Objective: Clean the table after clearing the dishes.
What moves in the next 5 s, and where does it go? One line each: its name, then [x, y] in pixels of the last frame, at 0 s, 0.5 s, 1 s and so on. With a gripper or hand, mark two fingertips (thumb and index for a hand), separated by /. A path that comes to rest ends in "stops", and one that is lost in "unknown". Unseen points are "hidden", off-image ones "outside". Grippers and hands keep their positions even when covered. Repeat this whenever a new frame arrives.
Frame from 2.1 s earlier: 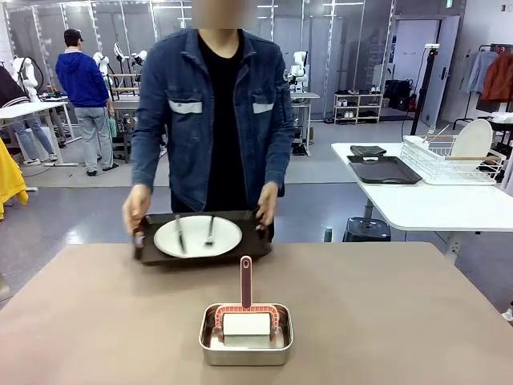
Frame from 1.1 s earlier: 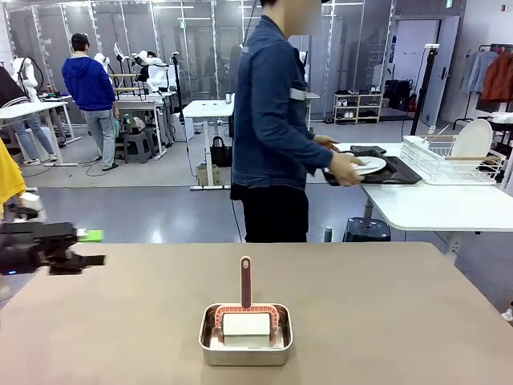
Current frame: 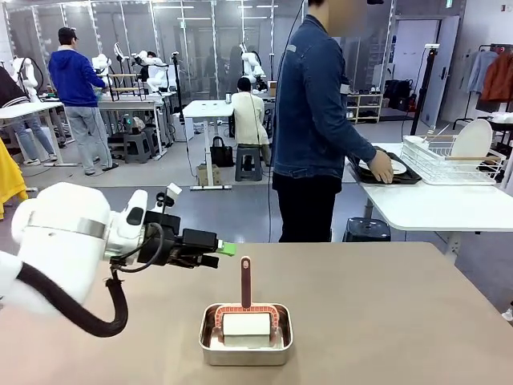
metal fork: [379, 163] [382, 164] [382, 164] [382, 164] [382, 146] [386, 117] [384, 117] [378, 116] [390, 119] [414, 123] [421, 137]
dark gray cloth: [368, 151] [368, 151] [368, 151] [356, 148] [361, 124] [380, 124] [378, 125] [374, 119] [376, 129] [374, 132] [366, 133]
hand on the left: [391, 172]/[390, 182] [384, 168]/[382, 179] [382, 160]/[377, 168] [383, 165]/[378, 171] [385, 147]/[380, 152] [382, 119]/[378, 125] [380, 120]/[378, 126] [375, 119]/[375, 126] [386, 121]/[386, 129] [412, 126]/[411, 134] [418, 137]/[415, 145]
hand on the right: outside [359, 139]/[365, 144] outside outside [356, 117]/[365, 121] [371, 112]/[386, 115] [370, 116]/[384, 119] [364, 110]/[376, 112] [365, 115]/[380, 119] outside outside
robot's left gripper: [235, 251]/[220, 262] [239, 251]/[224, 261] [238, 251]/[223, 261] [234, 259]/[216, 259] [240, 265]/[224, 255] [241, 274]/[231, 256] [244, 277]/[242, 258] [238, 285]/[244, 264] [242, 291]/[248, 274] [244, 294]/[248, 277] [246, 301]/[248, 289]

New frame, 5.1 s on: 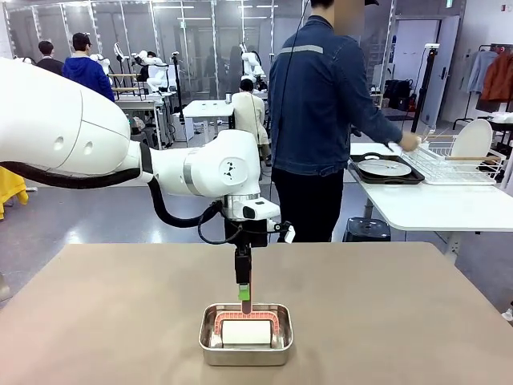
pink lint roller: [246, 314] [246, 316] [245, 308] [199, 274] [152, 239] [143, 253] [147, 257] [156, 270] [164, 282] [167, 292] [150, 291]
white plate: [384, 168] [384, 168] [384, 168] [384, 168] [384, 168] [384, 168] [384, 168] [384, 168] [384, 168] [383, 166] [380, 156]
metal table knife: [385, 168] [385, 159] [387, 113] [388, 112] [388, 111] [383, 116] [405, 109] [410, 120] [415, 131] [418, 140] [418, 140]
dark gray cloth: [364, 133] hidden [381, 124] [378, 120] [376, 117] [375, 121] [369, 122] [364, 134] [359, 145] [358, 153] [373, 145]
hand on the left: [419, 140]/[416, 147] [379, 154]/[375, 160] [381, 117]/[380, 124] [382, 116]/[380, 123] [382, 115]/[381, 122] [377, 117]/[376, 124] [404, 110]/[404, 116] [398, 131]/[397, 138] [393, 151]/[390, 160] [387, 165]/[383, 175] [381, 154]/[378, 162]
robot's left gripper: [247, 301]/[248, 295] [251, 298]/[251, 297] [248, 294]/[248, 290] [242, 240]/[237, 238] [152, 220]/[144, 222] [141, 242]/[134, 248] [138, 244]/[132, 249] [147, 257]/[141, 262] [156, 275]/[151, 281] [159, 281]/[156, 287] [147, 281]/[143, 287]

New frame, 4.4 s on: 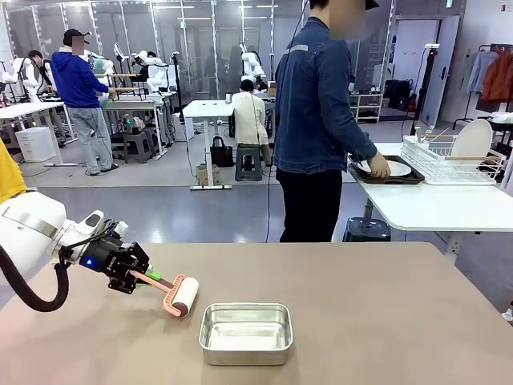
pink lint roller: [171, 292] [154, 291] [136, 291] [84, 289] [34, 287] [10, 249] [8, 241] [10, 242] [42, 239] [119, 235] [172, 248]
white plate: [384, 168] [380, 158] [377, 148] [388, 149] [382, 143] [423, 120] [458, 127] [463, 143] stops
dark gray cloth: [355, 155] [370, 147] [385, 139] [378, 141] [385, 135] [375, 140] [365, 135] hidden hidden [366, 151] [366, 151]
hand on the left: [388, 168]/[384, 177] [382, 156]/[379, 165] [376, 144]/[374, 152] [387, 143]/[383, 151] [379, 139]/[377, 147] [420, 123]/[416, 131] [463, 116]/[461, 128] [467, 129]/[463, 142] [431, 151]/[423, 163] [357, 182]/[349, 192] [326, 194]/[318, 202]
hand on the right: outside outside [371, 133]/[381, 138] [366, 134]/[376, 140] [372, 131]/[382, 135] [366, 134]/[377, 138] outside outside outside [351, 152]/[358, 147] [344, 159]/[349, 156]
robot's left gripper: [159, 282]/[155, 288] [152, 281]/[148, 286] [129, 281]/[125, 287] [78, 278]/[73, 283] [18, 277]/[12, 281] outside outside outside [14, 210]/[9, 210] [100, 196]/[101, 191] [184, 244]/[186, 237]

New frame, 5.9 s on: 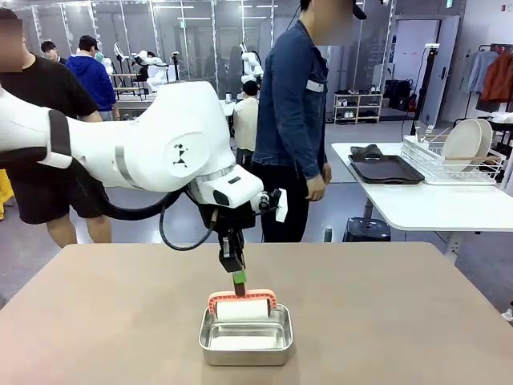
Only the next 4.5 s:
pink lint roller: [241, 294] [243, 299] [245, 305] [247, 310] stops
hand on the left: [322, 192]/[316, 201] [280, 204]/[275, 211] [237, 216]/[234, 222] [195, 228]/[192, 233] [211, 233]/[208, 241] [207, 234]/[203, 243] [194, 235]/[191, 244] [190, 235]/[186, 244] stops
hand on the right: [325, 177]/[325, 184] [312, 192]/[314, 199] [298, 207]/[303, 215] [285, 222]/[292, 230] [302, 234]/[307, 241] [298, 235]/[303, 243] [288, 236]/[293, 244] [283, 236]/[288, 244] stops
robot's left gripper: [243, 281]/[244, 274] [251, 300]/[252, 292] [247, 308]/[251, 280] [246, 301]/[249, 272] [248, 297]/[251, 268] [248, 298]/[251, 269] [203, 240]/[205, 224] [85, 211]/[94, 218] outside/[2, 257] outside

